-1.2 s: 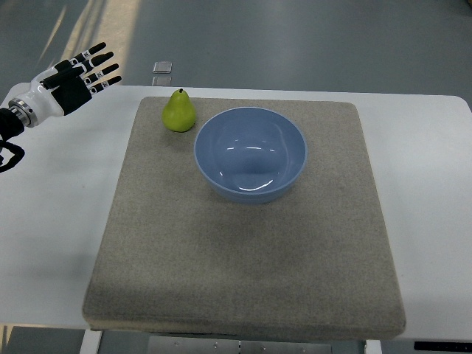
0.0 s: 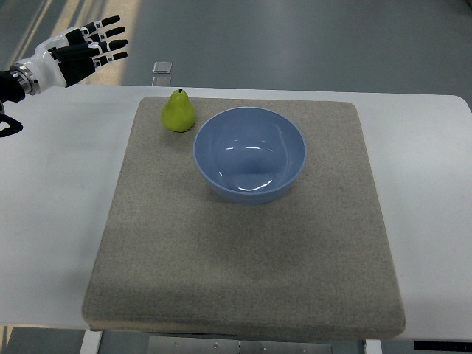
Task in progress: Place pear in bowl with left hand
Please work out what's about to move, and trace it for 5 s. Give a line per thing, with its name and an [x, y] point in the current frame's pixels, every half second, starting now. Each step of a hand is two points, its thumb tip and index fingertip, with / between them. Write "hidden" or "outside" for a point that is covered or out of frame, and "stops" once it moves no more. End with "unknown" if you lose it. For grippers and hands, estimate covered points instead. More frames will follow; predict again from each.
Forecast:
green pear: [178, 114] [178, 114] [178, 114] [178, 114] [180, 114] [179, 115] [177, 81] [210, 105] [246, 142] [248, 159] [250, 164]
black and white five-fingered robot hand: [126, 42]/[119, 18] [145, 73]/[148, 31] [166, 111]/[180, 64] [173, 128]/[191, 81] [181, 136]/[198, 89] [184, 135]/[197, 100] [179, 104]/[198, 72] [207, 128]/[232, 98] [240, 161]/[271, 132] [245, 150]/[284, 100] [242, 86]/[263, 19]

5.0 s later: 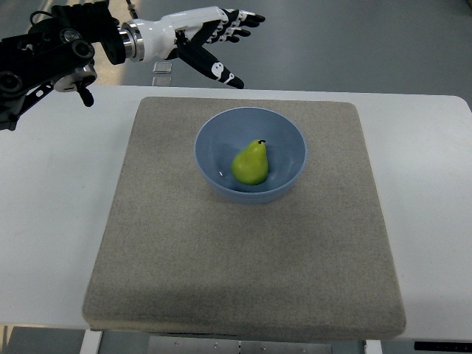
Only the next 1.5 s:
black and white five-fingered robot hand: [243, 86]/[264, 19] [220, 75]/[233, 24] [198, 64]/[202, 29] [176, 52]/[171, 33]

